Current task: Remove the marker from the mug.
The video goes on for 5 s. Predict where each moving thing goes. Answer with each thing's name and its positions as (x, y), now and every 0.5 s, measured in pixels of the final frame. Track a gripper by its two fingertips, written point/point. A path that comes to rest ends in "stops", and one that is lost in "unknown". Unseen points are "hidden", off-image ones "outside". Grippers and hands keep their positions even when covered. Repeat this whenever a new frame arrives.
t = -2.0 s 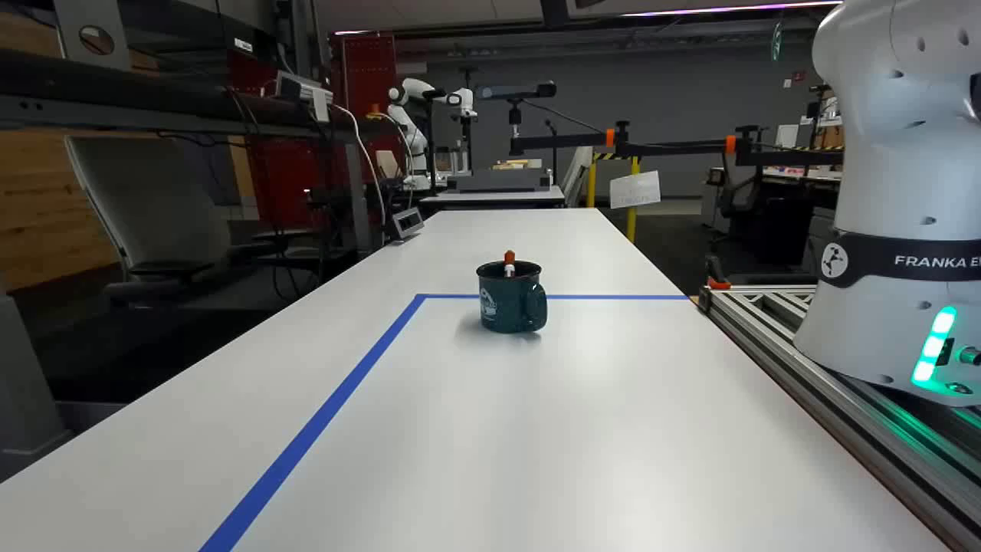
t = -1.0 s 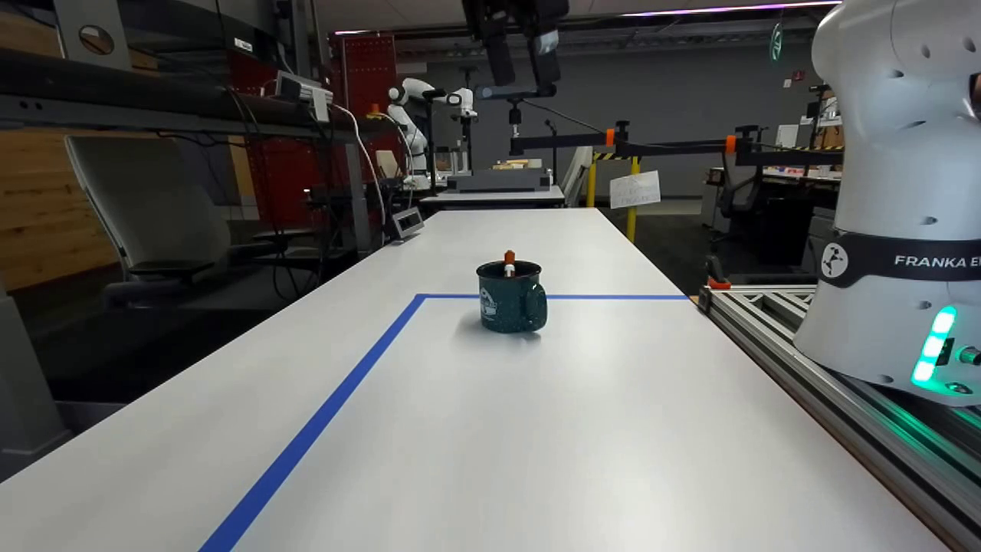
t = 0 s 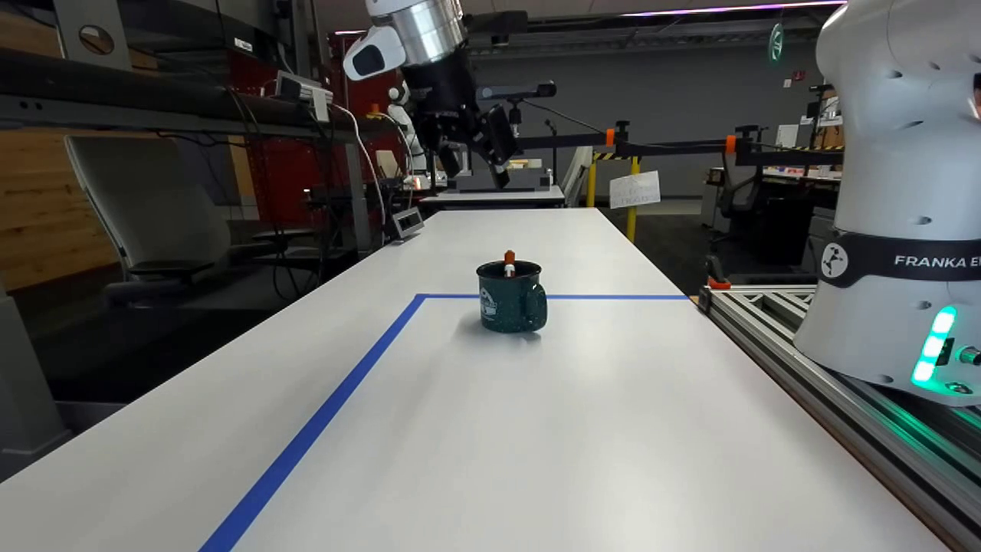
gripper: (455, 175)/(500, 185) (454, 192)/(498, 203) (467, 200)/(511, 210) (479, 215)/(525, 223) (486, 237)/(529, 242) (494, 248)/(518, 249) (499, 258)/(525, 259) (504, 264)/(523, 264) (502, 267)/(521, 266) (503, 270)/(519, 269) (502, 268)/(512, 268)

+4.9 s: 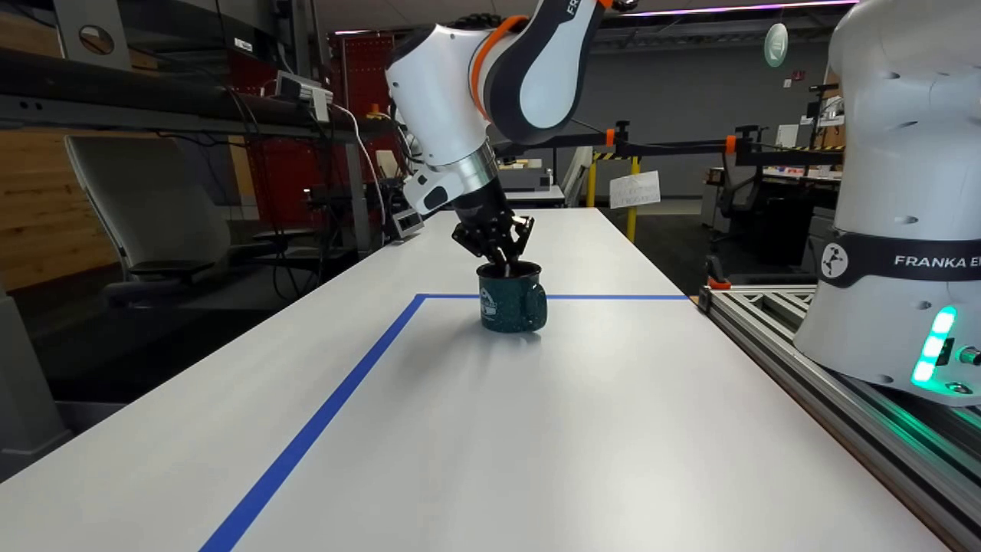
white marker with orange-red cap: (506, 287) (496, 263) (494, 230) (457, 234) (420, 270) (408, 306) (414, 317) (420, 327) (410, 327) (399, 327) (398, 327)
gripper: (503, 269)/(513, 269) (493, 243)/(502, 242) (490, 211)/(500, 210) (461, 207)/(471, 207) (416, 251)/(426, 252) (409, 289)/(420, 289) (416, 302)/(426, 302) (423, 310)/(433, 310) (425, 306)/(436, 305) (399, 288)/(437, 288) (393, 249)/(435, 256)

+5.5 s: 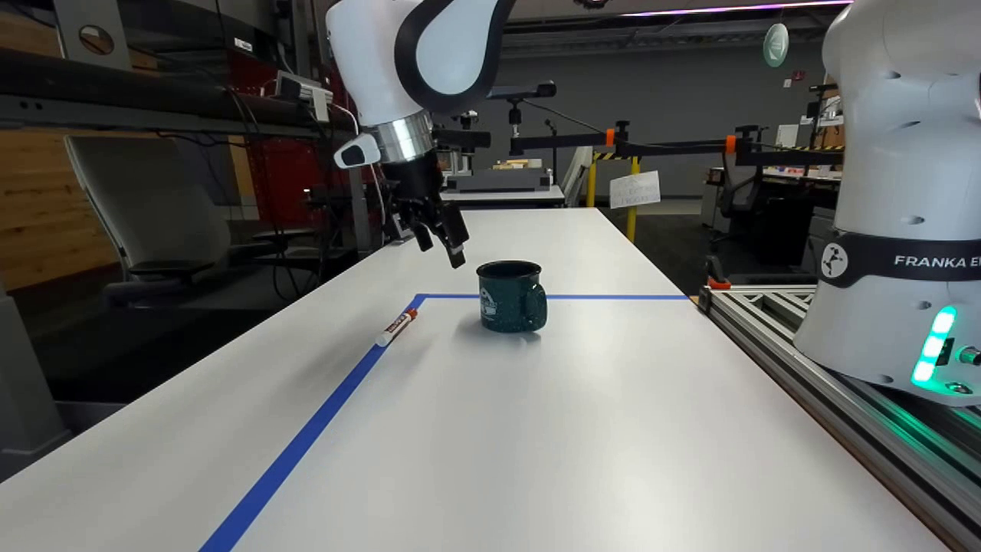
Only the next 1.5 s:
gripper: (428, 249)/(458, 264) (473, 258)/(489, 282) (488, 253)/(495, 282) (488, 253)/(494, 282)

